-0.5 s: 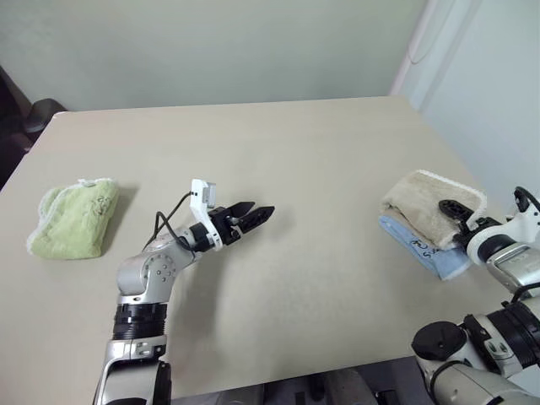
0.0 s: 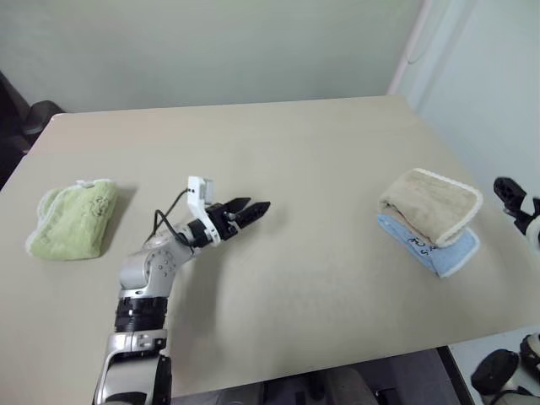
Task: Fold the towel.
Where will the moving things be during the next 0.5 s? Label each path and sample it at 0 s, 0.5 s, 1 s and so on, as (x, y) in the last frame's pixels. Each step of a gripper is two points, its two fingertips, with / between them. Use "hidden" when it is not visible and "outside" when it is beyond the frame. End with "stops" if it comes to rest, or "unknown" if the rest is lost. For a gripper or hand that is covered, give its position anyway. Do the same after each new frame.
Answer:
left gripper: (251, 198)/(271, 202) (208, 168)/(234, 181)
right gripper: (497, 179)/(495, 188) (381, 154)/(351, 176)

